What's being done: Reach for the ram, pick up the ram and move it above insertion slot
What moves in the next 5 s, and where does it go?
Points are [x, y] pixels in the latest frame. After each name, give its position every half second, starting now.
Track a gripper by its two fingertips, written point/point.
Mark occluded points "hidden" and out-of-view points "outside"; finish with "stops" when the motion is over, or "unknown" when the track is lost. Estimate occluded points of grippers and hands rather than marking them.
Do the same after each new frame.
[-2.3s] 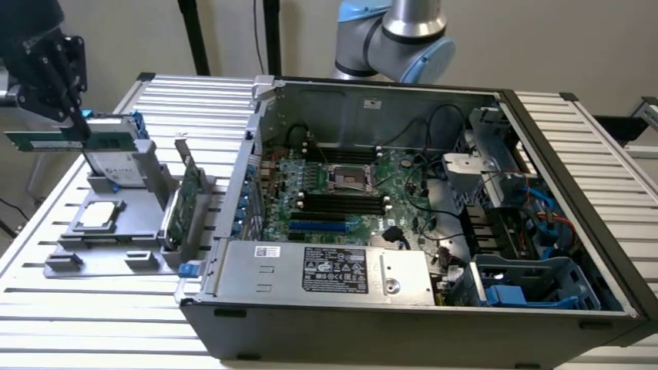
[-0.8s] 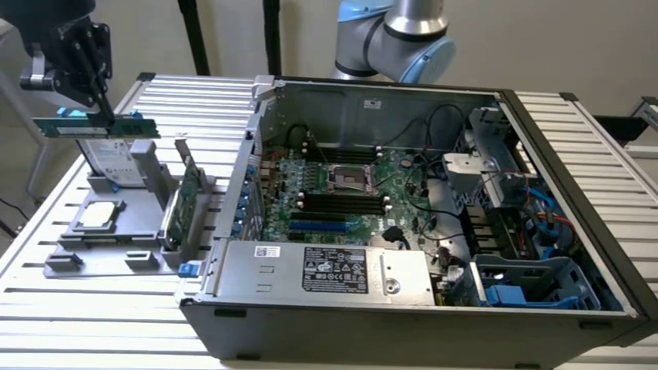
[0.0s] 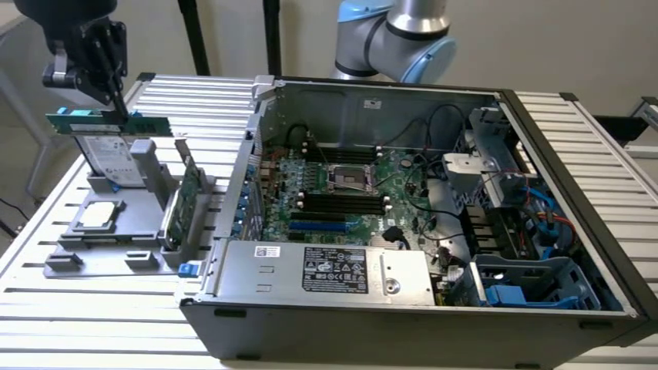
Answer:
green RAM stick: [110, 124] [119, 120] [128, 116] [137, 112] [148, 108] [159, 104] [170, 101] [183, 99] [198, 98] [215, 97] [234, 97]
gripper: [130, 119]/[130, 120] [141, 116]/[140, 117] [149, 109]/[149, 110] [158, 105]/[158, 107] [169, 100]/[169, 101] [180, 96]/[180, 98] [192, 94]/[191, 96] [205, 93]/[205, 94] [220, 92]/[220, 93] [237, 91]/[237, 93] [257, 91]/[257, 93]

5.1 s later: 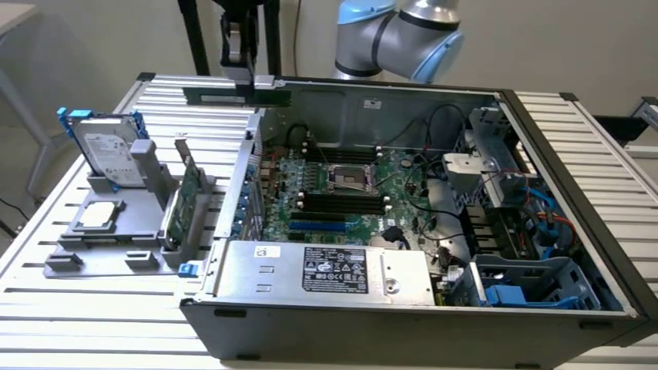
green RAM stick: [237, 97] [256, 97] [274, 97] [291, 99] [309, 101] [326, 105] [338, 109] [343, 110] [345, 109] [349, 109] [352, 109]
gripper: [260, 91]/[260, 93] [279, 92]/[279, 93] [297, 92]/[297, 93] [315, 93]/[315, 95] [333, 96]/[333, 97] [349, 100]/[350, 101] [362, 106]/[363, 107] [365, 108]/[365, 109] [367, 106]/[367, 108] [371, 106]/[371, 107] [373, 106]/[373, 107]

